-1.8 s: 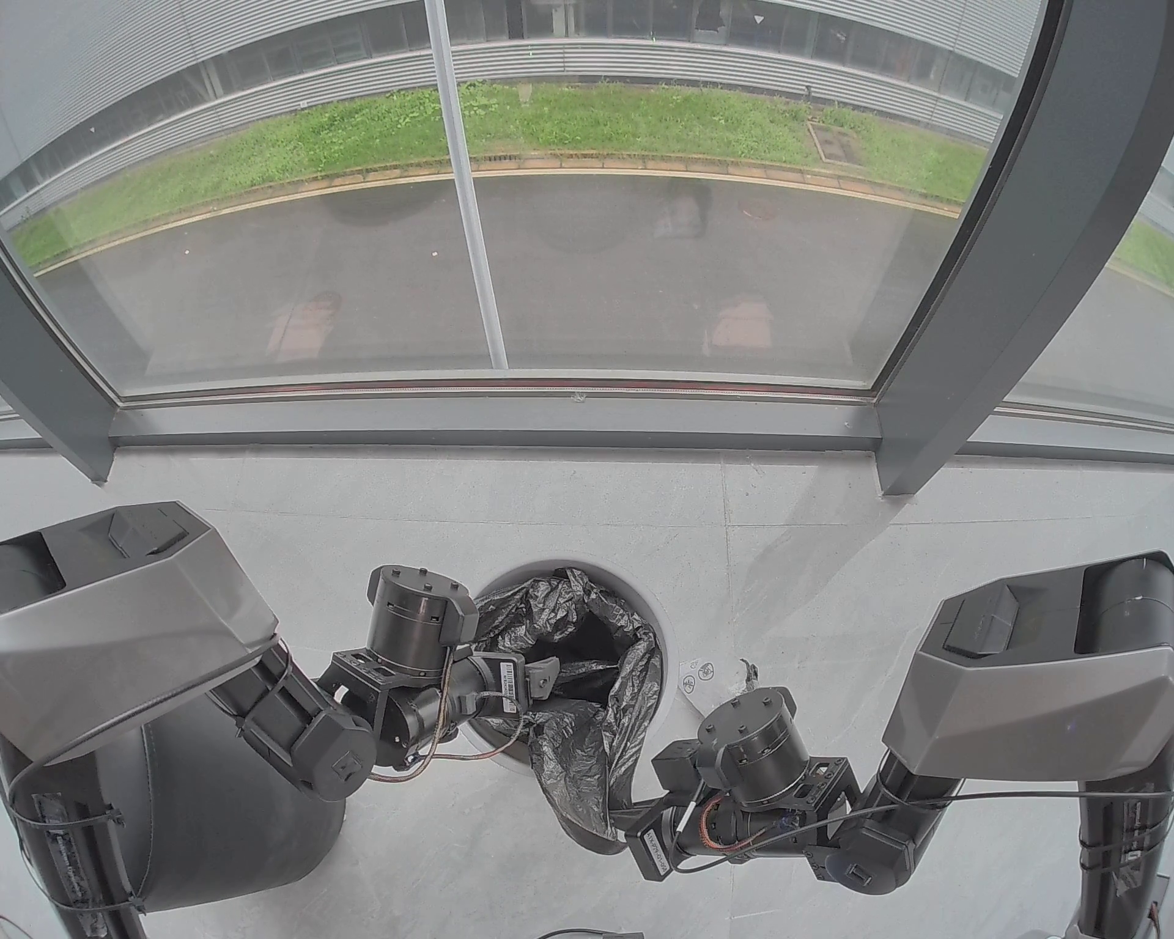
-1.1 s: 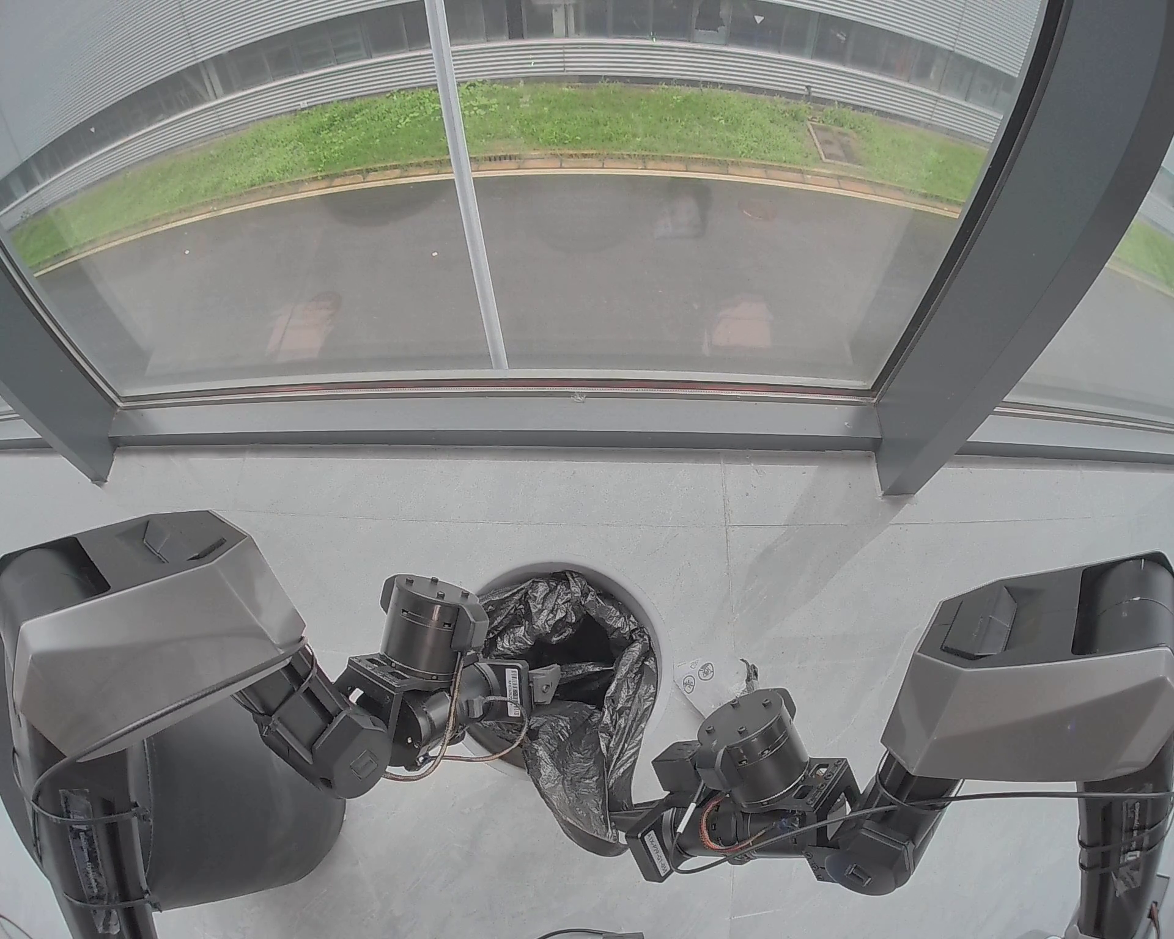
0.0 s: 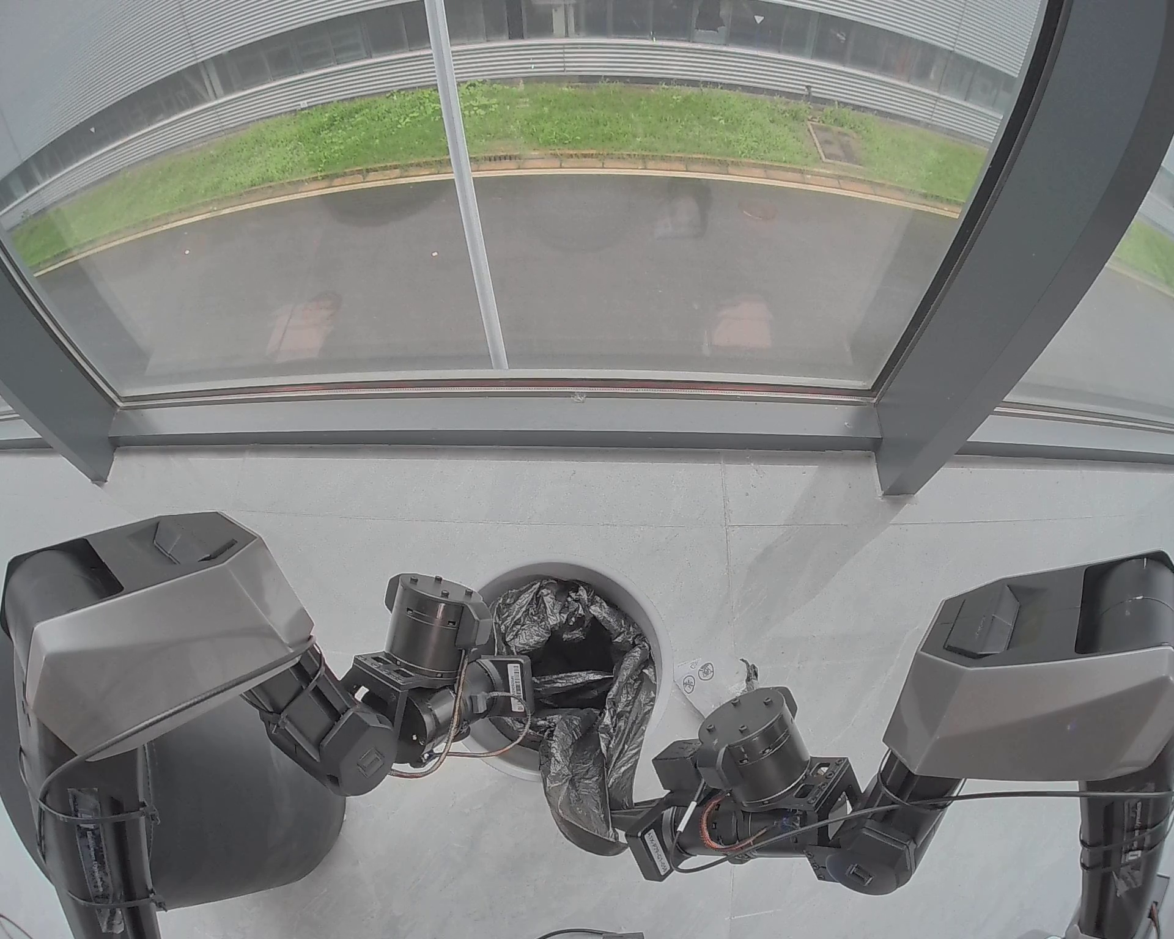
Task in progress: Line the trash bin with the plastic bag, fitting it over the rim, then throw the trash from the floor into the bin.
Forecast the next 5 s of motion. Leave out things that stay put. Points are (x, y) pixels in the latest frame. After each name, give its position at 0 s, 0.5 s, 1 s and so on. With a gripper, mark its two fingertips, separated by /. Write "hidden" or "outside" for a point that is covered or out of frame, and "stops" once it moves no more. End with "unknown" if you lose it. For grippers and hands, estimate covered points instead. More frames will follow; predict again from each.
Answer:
black plastic bin liner: (576, 695) (572, 693) (571, 698) (565, 703) (558, 708) stops
robot's left gripper: (506, 669)/(512, 669) (492, 660)/(497, 660) (422, 669)/(427, 669) (412, 683)/(416, 682) (409, 695)/(414, 695) (407, 690)/(411, 690) (407, 697)/(412, 697) (410, 701)/(415, 702) (415, 699)/(420, 699) (420, 688)/(424, 688) (418, 686)/(422, 687)
robot's right gripper: (608, 815)/(611, 813) (611, 801)/(614, 799) (681, 806)/(684, 803) (682, 805)/(685, 803) (663, 811)/(666, 808) (653, 837)/(656, 834) (650, 844)/(652, 841) (641, 825)/(644, 822) (648, 809)/(650, 806) (608, 818)/(682, 755) (598, 721)/(687, 662)

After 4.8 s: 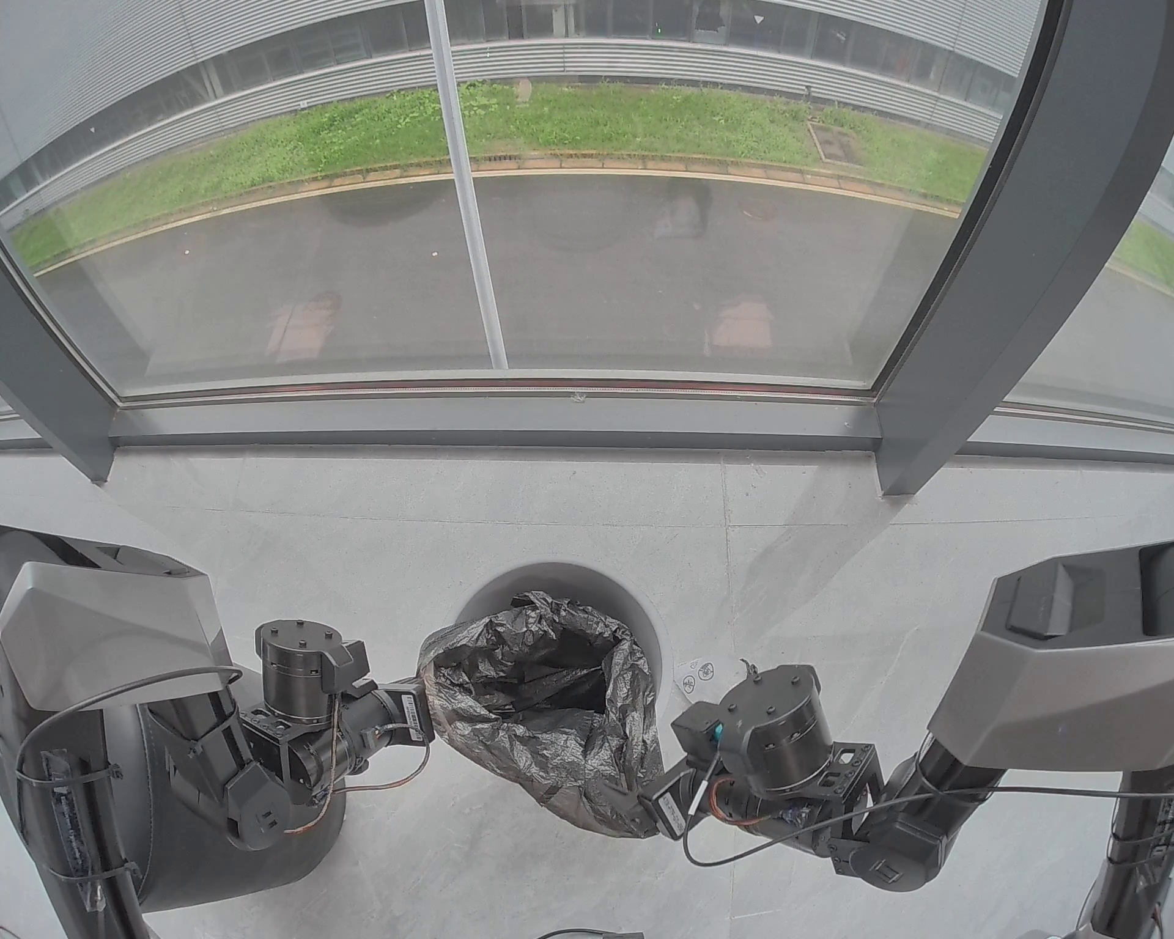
robot's left gripper: (419, 687)/(424, 687) (413, 676)/(418, 677) (413, 671)/(417, 671) (439, 688)/(443, 688) (443, 708)/(452, 708) (393, 679)/(478, 690) stops
robot's right gripper: (606, 782)/(686, 718) (558, 646)/(654, 593) (537, 652)/(623, 604) (550, 646)/(635, 600) (549, 642)/(635, 596) (549, 642)/(634, 596) (548, 642)/(633, 596) (541, 638)/(624, 593) (538, 636)/(617, 592) (539, 645)/(617, 599) (546, 649)/(624, 601)

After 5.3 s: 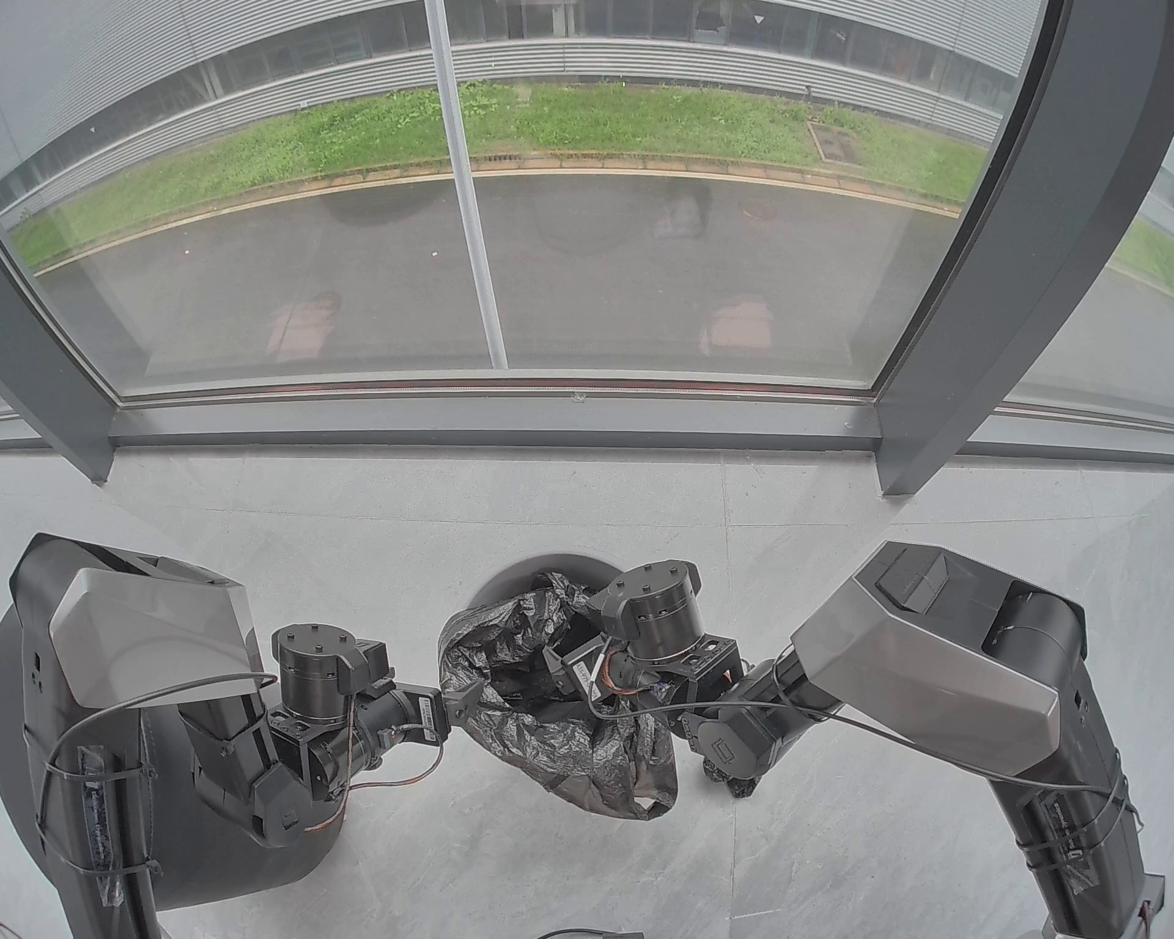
robot's right gripper: (553, 649)/(630, 601) (565, 647)/(617, 615) (588, 627)/(592, 625) (599, 601)/(603, 599) (577, 609)/(603, 593) (547, 633)/(624, 584) (542, 642)/(616, 593) (575, 634)/(595, 621) (587, 603)/(591, 601) (613, 580)/(617, 577) (639, 560)/(642, 557)

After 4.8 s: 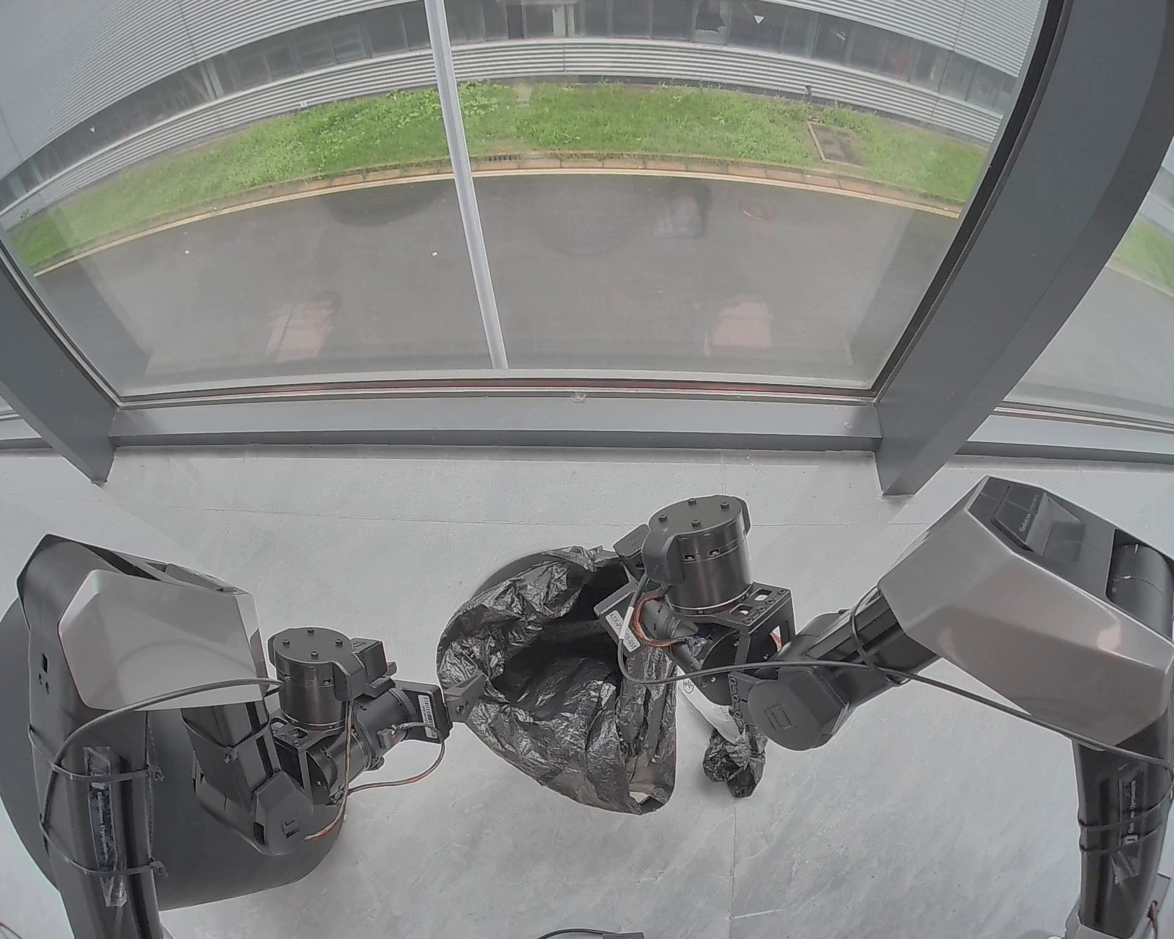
robot's left gripper: (399, 672)/(480, 682) (398, 671)/(479, 680) (397, 672)/(478, 680) (397, 672)/(477, 679) (397, 673)/(478, 680) (397, 673)/(478, 681) (397, 664)/(477, 670) (379, 640)/(457, 641) (366, 607)/(441, 600) (373, 603)/(445, 593) (378, 624)/(450, 616)
robot's right gripper: (631, 563)/(635, 561) (653, 553)/(657, 550) (668, 547)/(671, 545) (674, 562)/(678, 560) (674, 555)/(677, 553) (658, 561)/(683, 544) (614, 556)/(701, 509) (594, 538)/(681, 496) (596, 539)/(682, 498) (596, 538)/(681, 499) (604, 544)/(687, 507)

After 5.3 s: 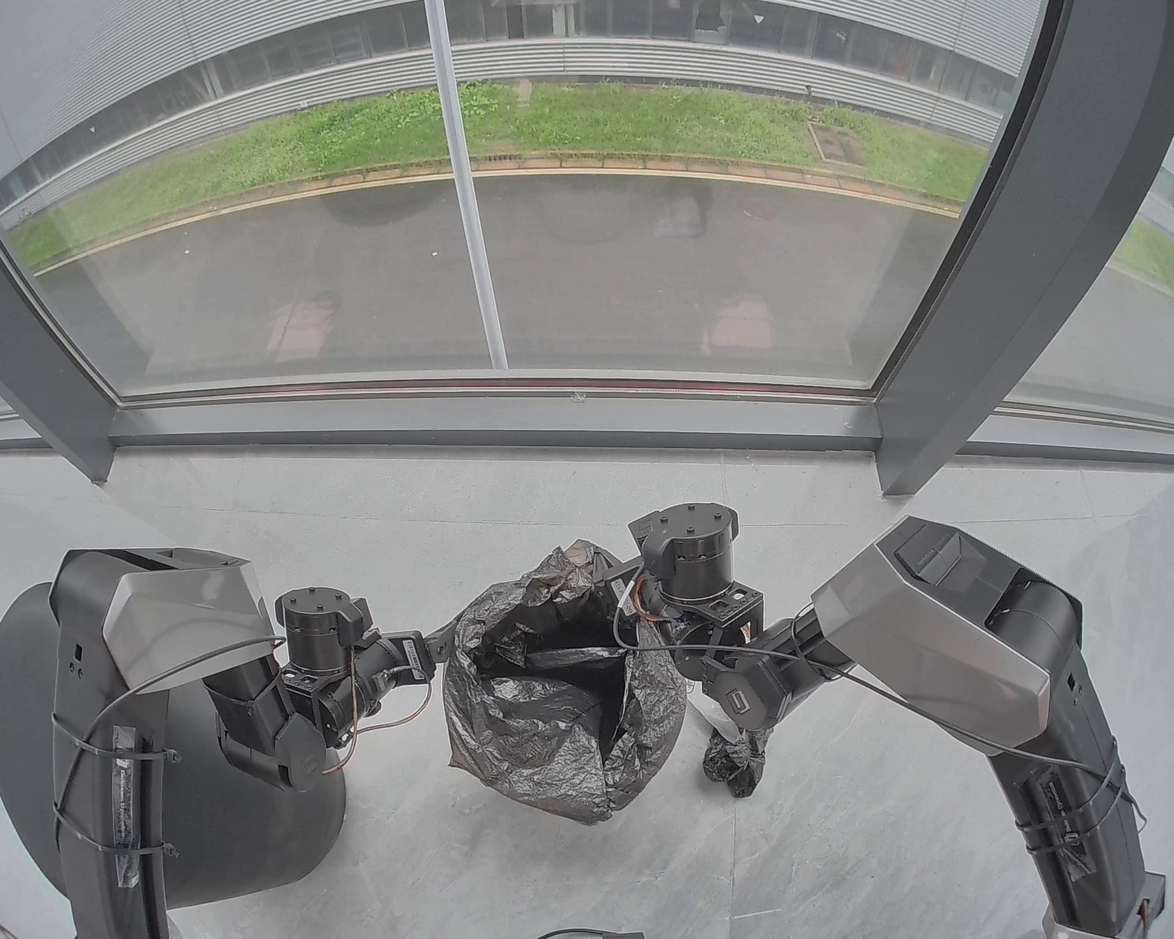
robot's left gripper: (383, 636)/(455, 629) (382, 643)/(454, 636) (385, 651)/(461, 647) (432, 683)/(515, 686) (480, 714)/(565, 722) (492, 717)/(575, 724) (502, 721)/(587, 726) (563, 763)/(652, 782) (581, 783)/(663, 812) (593, 755)/(675, 782) (570, 748)/(659, 780)
robot's right gripper: (604, 556)/(686, 519) (602, 559)/(684, 521) (585, 571)/(673, 526) (555, 637)/(642, 582) (547, 682)/(628, 628) (565, 680)/(650, 628) (584, 595)/(684, 549) (626, 544)/(728, 510) (635, 545)/(736, 516) (642, 555)/(741, 525) (646, 555)/(745, 526)

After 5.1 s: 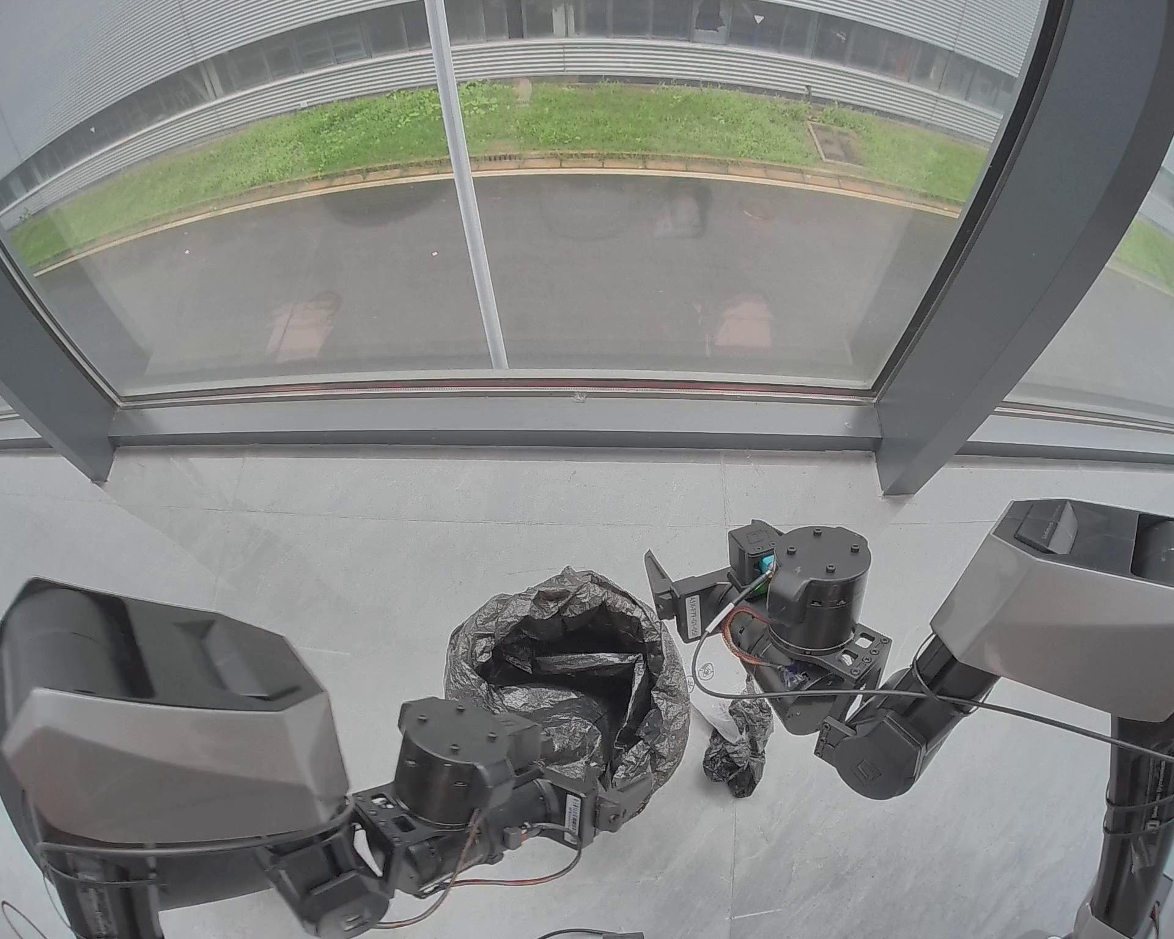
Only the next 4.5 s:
robot's left gripper: (555, 747)/(647, 781) (339, 664)/(429, 680) (237, 637)/(311, 641) (221, 625)/(288, 624) (226, 631)/(292, 628) (234, 639)/(298, 634) (238, 645)/(302, 639) (243, 651)/(307, 642) stops
robot's right gripper: (654, 556)/(752, 527) (724, 602)/(816, 573) (736, 656)/(819, 616) (727, 605)/(802, 569) (700, 593)/(770, 557) (676, 568)/(745, 536) (681, 575)/(749, 544) (686, 636)/(750, 602) (685, 643)/(749, 609) (696, 693)/(756, 657)

